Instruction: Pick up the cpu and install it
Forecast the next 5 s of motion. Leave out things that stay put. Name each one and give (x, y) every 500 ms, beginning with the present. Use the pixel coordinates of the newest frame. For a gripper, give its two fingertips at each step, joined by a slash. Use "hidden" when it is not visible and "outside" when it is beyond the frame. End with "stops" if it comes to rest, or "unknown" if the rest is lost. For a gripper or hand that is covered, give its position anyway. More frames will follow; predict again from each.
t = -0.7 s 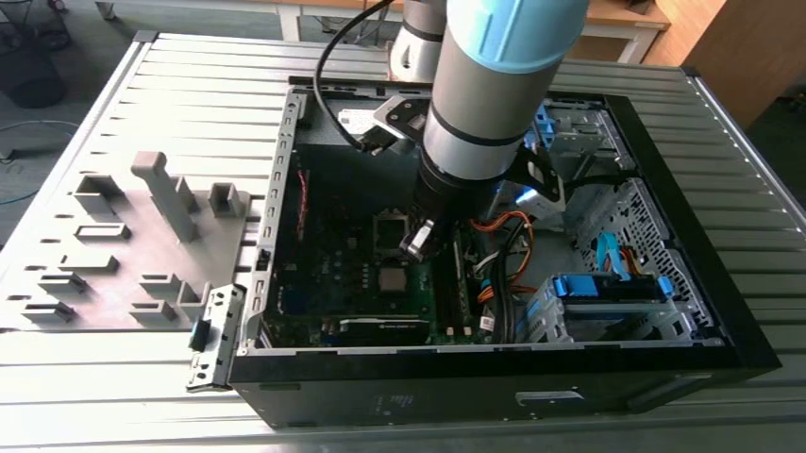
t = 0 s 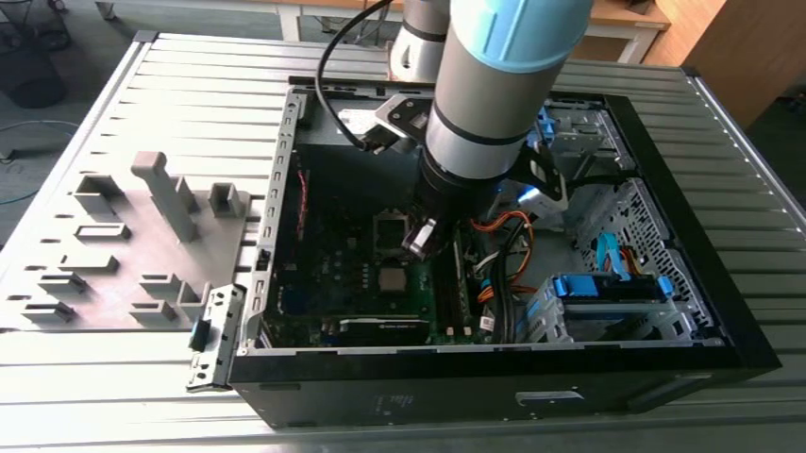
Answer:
square CPU chip: (419, 244) (419, 239) (419, 233) (418, 227) (418, 229) (418, 226) (417, 224) (417, 221) (416, 221) (415, 219) (411, 216)
gripper: (440, 252)/(440, 252) (440, 249)/(440, 249) (440, 243)/(439, 243) (439, 238)/(439, 239) (438, 240)/(438, 240) (438, 240)/(438, 240) (438, 236)/(437, 237) (437, 235)/(437, 235) (436, 234)/(436, 235) stops

